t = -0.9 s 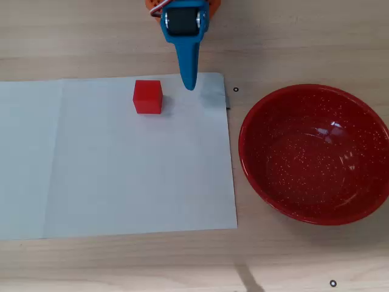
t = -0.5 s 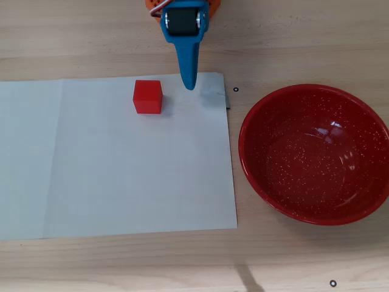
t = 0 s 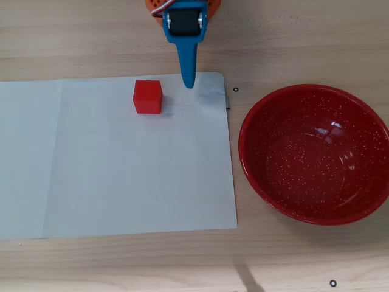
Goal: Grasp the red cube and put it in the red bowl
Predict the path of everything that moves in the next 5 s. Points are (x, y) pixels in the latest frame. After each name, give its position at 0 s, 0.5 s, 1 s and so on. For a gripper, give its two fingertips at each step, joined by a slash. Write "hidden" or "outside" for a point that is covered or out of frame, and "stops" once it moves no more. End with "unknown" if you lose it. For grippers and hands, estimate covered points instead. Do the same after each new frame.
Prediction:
red cube: (148, 97) (148, 97) (148, 97) (148, 97) (148, 97) (148, 97) (148, 97) (148, 97) (149, 91) (141, 77) (159, 56)
blue gripper: (190, 88)/(190, 84) (181, 55)/(181, 52) (148, 38)/(150, 36) (143, 70)/(144, 66) (136, 94)/(142, 75) (136, 115)/(143, 80) (136, 131)/(143, 84) (140, 129)/(146, 82) (144, 117)/(148, 78) (134, 98)/(140, 69) (153, 82)/(157, 50)

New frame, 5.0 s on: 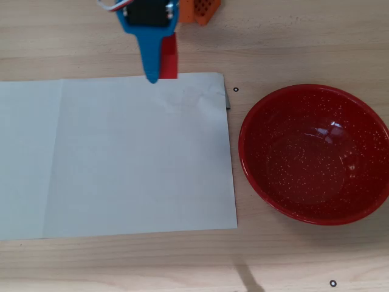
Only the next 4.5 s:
red cube: (159, 56) (264, 64) (309, 120) (334, 175) (317, 173) stops
blue gripper: (153, 82)/(157, 50) (262, 92)/(255, 61) (312, 144)/(295, 111) (320, 147)/(292, 123) (265, 99)/(261, 93) (229, 85)/(227, 80) (194, 70)/(193, 66) (183, 83)/(183, 79) (182, 92)/(182, 88) (182, 89)/(182, 86)

